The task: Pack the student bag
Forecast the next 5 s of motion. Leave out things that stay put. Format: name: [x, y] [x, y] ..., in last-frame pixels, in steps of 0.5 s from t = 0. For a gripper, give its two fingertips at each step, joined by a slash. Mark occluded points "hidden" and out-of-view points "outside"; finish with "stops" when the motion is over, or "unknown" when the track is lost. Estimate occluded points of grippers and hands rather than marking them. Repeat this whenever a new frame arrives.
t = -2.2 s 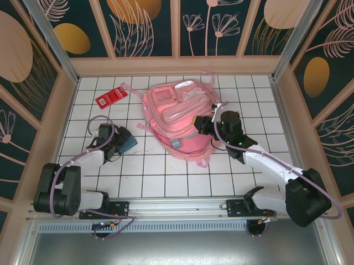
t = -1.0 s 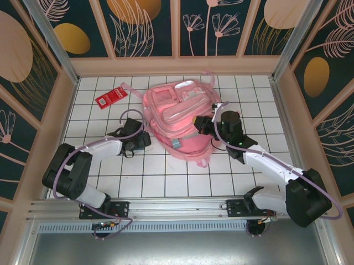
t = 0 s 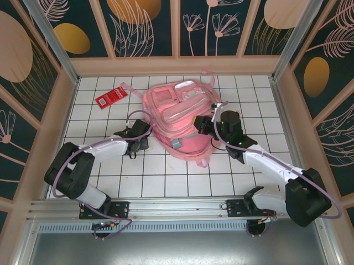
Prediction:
dark blue wallet: [139, 139] [149, 137] [176, 150] [191, 143] [195, 142] stops
robot's left gripper: [132, 143]/[142, 142] [144, 147]/[154, 146] [169, 158]/[178, 160] [186, 146]/[195, 149] [184, 138]/[197, 143] [180, 137]/[197, 142] [163, 134]/[183, 137] [128, 123]/[147, 118] [108, 110]/[123, 99] [105, 101]/[117, 89] [106, 104]/[117, 92]
robot's right gripper: [194, 118]/[194, 118] [191, 109]/[192, 109] [190, 106]/[191, 106] [191, 107]/[192, 107] [193, 109]/[194, 110] [193, 109]/[194, 109] [193, 109]/[194, 109] [193, 113]/[193, 113] stops

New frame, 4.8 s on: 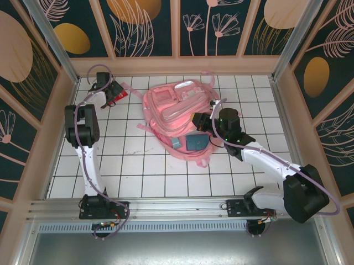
flat red packet: [111, 97] [113, 109] [130, 137] [130, 140] [129, 141] [136, 143] [139, 143] [142, 141] [148, 142] [155, 144] [167, 142]
robot's left gripper: [105, 101]/[116, 90] [108, 116]/[118, 103] [124, 143]/[131, 128] [115, 130]/[127, 117] [115, 137]/[128, 126] [126, 144]/[140, 135] [128, 146]/[138, 141] [135, 144]/[135, 144] [136, 139]/[137, 138] [144, 140]/[144, 139] [161, 150]/[162, 150]
robot's right gripper: [192, 115]/[193, 115] [192, 115]/[193, 115] [192, 115]/[193, 115] [192, 115]/[193, 115] [192, 115]/[193, 115] [192, 115]/[193, 115] [192, 115]/[193, 115] [192, 115]/[192, 115] [192, 115]/[192, 115] [189, 106]/[190, 106] [184, 96]/[184, 96]

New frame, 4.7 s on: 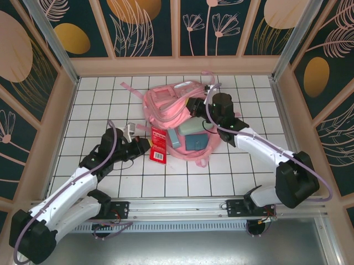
pink backpack: [182, 119] [181, 118] [180, 116] [182, 115] [191, 113] [192, 114] [192, 114] [192, 113] [188, 113] [183, 114] [177, 114]
dark blue wallet: [197, 142] [194, 141] [191, 139] [191, 139] [189, 138] [190, 138] [191, 138] hidden hidden hidden hidden
flat red packet: [158, 145] [173, 140] [189, 135] [191, 124] [192, 116] [191, 118] hidden hidden hidden hidden hidden
small light blue box: [174, 138] hidden hidden hidden hidden [170, 129] [171, 130] hidden hidden hidden hidden
robot's left gripper: [151, 144]/[151, 143] [169, 152]/[169, 152] [182, 133]/[182, 133] [184, 122]/[184, 121] [181, 116]/[186, 111] [165, 124]/[174, 119] [152, 126]/[163, 119] [157, 121]/[174, 116] [153, 116]/[171, 112] [163, 114]/[164, 114] [160, 127]/[160, 127]
robot's right gripper: [187, 100]/[188, 100] [184, 96]/[185, 96] [184, 99]/[185, 99] [188, 104]/[189, 104] [193, 103]/[194, 103] [193, 109]/[193, 109] [193, 127]/[202, 128] [210, 127]/[221, 131] [213, 127]/[225, 133] [213, 128]/[219, 131] [211, 117]/[212, 118]

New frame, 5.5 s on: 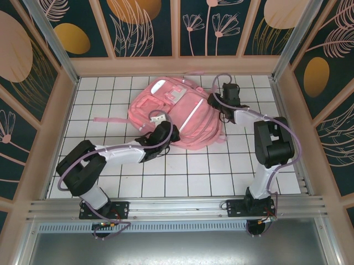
pink backpack: [175, 113] [179, 112] [181, 110] [181, 110] [183, 107] stops
robot's left gripper: [175, 129]/[175, 129] [166, 126]/[183, 120] [142, 128]/[160, 121] [143, 134]/[161, 128] [152, 139]/[164, 135] [159, 139]/[168, 136] [165, 132]/[166, 131] [166, 129]/[167, 129] [167, 129]/[167, 129] [166, 129]/[167, 129] [164, 128]/[164, 128]
robot's right gripper: [211, 98]/[217, 101] [208, 98]/[217, 102] [192, 139]/[197, 140] [203, 139]/[208, 140] [204, 130]/[211, 130] [192, 141]/[199, 141] [182, 146]/[189, 144] [178, 142]/[183, 141] [172, 140]/[179, 138] [175, 136]/[175, 136] [184, 139]/[184, 139]

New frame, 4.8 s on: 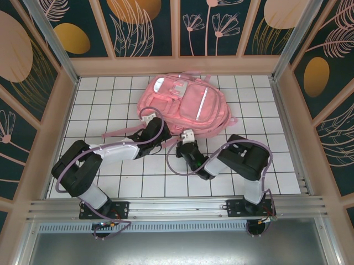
pink backpack: [183, 106] [180, 107] [173, 108] [172, 109] [171, 109] [170, 109] [171, 109] [171, 110] [169, 111] [163, 113] [160, 114]
robot's left gripper: [165, 128]/[166, 128] [156, 128]/[156, 128] [138, 127]/[140, 126] [150, 139]/[159, 134] [162, 150]/[170, 144] [173, 142]/[175, 140] [161, 140]/[161, 140] [163, 145]/[173, 137] [172, 140]/[172, 139] [150, 138]/[150, 138] [135, 143]/[142, 136]
robot's right gripper: [181, 138]/[181, 138] [190, 140]/[190, 140] [193, 142]/[193, 142] [188, 144]/[188, 144] [186, 145]/[186, 145] [183, 148]/[183, 148] [189, 144]/[189, 144] [188, 147]/[188, 147] [187, 148]/[187, 148] [188, 143]/[188, 143] [184, 146]/[184, 146]

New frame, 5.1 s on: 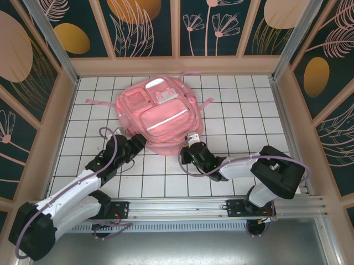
pink backpack: [160, 114] [159, 114] [158, 114] [158, 115] [158, 114] [157, 114] [155, 114] [154, 115] [154, 115] [153, 117] [153, 119]
robot's left gripper: [138, 144]/[144, 138] [163, 154]/[170, 147] [169, 146]/[169, 146] [151, 149]/[151, 148] [141, 156]/[145, 151] [143, 154]/[153, 145] [135, 148]/[145, 140] [149, 155]/[154, 146] [155, 148]/[155, 147] [151, 148]/[151, 148] [144, 150]/[145, 150]
robot's right gripper: [182, 147]/[182, 147] [179, 148]/[179, 148] [178, 149]/[178, 149] [182, 143]/[182, 143] [193, 136]/[193, 136] [171, 150]/[171, 150] [165, 152]/[165, 152] [164, 152]/[164, 152] [165, 154]/[165, 153] [176, 148]/[176, 148] [192, 136]/[192, 136]

